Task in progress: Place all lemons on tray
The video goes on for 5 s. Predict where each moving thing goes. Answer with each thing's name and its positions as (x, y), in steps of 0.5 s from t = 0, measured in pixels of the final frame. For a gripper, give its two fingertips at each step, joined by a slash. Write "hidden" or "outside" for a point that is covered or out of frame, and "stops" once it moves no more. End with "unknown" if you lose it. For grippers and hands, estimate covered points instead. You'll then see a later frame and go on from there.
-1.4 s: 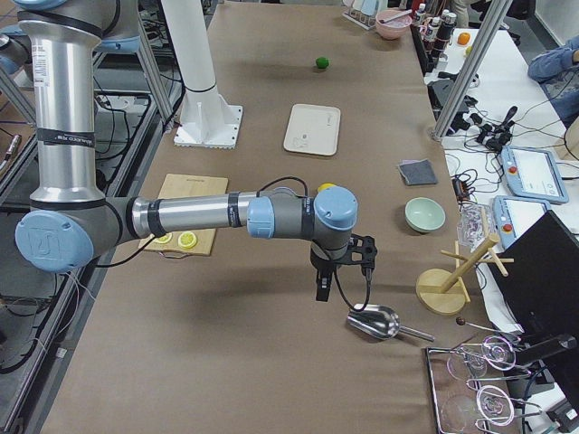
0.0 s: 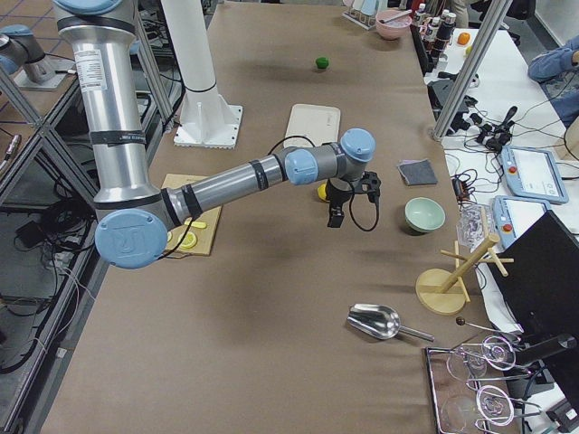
yellow lemon: (329, 193) (329, 193) (329, 193) (329, 193) (329, 193) (330, 188) (332, 174) (331, 154) (319, 143) (313, 138) (313, 140)
right gripper: (334, 228)/(335, 220) (335, 206)/(336, 198) (340, 195)/(343, 188) (339, 197)/(343, 188) (337, 201)/(340, 191) (336, 199)/(339, 188) (338, 184)/(341, 174) (337, 163)/(340, 154) (325, 151)/(328, 142) (324, 148)/(327, 139) (334, 153)/(337, 145)
left gripper: outside (337, 14)/(337, 11) (335, 36)/(335, 32) (330, 50)/(330, 44) (324, 61)/(325, 55) (319, 67)/(320, 61) (316, 63)/(318, 58) (315, 63)/(317, 57) (317, 66)/(319, 60) (320, 65)/(322, 59) (323, 62)/(325, 56)

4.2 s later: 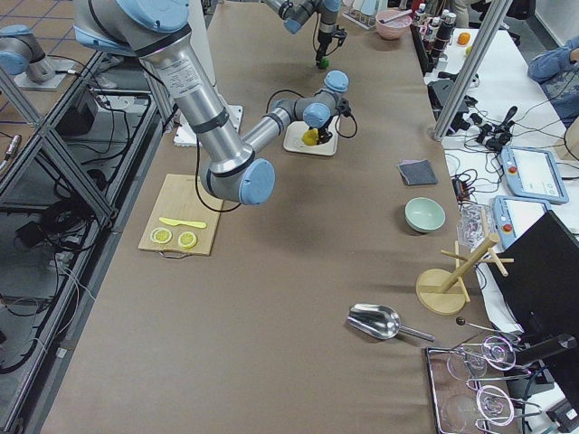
green lime: (322, 62) (325, 60) (327, 57) (330, 54) (325, 75) (320, 95) (317, 104) (315, 109) (314, 114) stops
right gripper: (319, 145)/(322, 137) (329, 150)/(332, 142) (339, 156)/(343, 147) (348, 162)/(353, 153) (351, 193)/(354, 184) (353, 225)/(354, 216) (352, 247)/(353, 237) (350, 266)/(352, 256) (348, 284)/(350, 274) (347, 288)/(348, 278) (345, 287)/(346, 277)
left gripper: (318, 67)/(320, 61) (322, 64)/(323, 58) (325, 61)/(326, 55) (328, 58)/(329, 52) (324, 78)/(324, 72) (319, 99)/(319, 92) (320, 98)/(321, 92) (323, 91)/(324, 85) (326, 82)/(327, 77) (340, 35)/(341, 30) outside

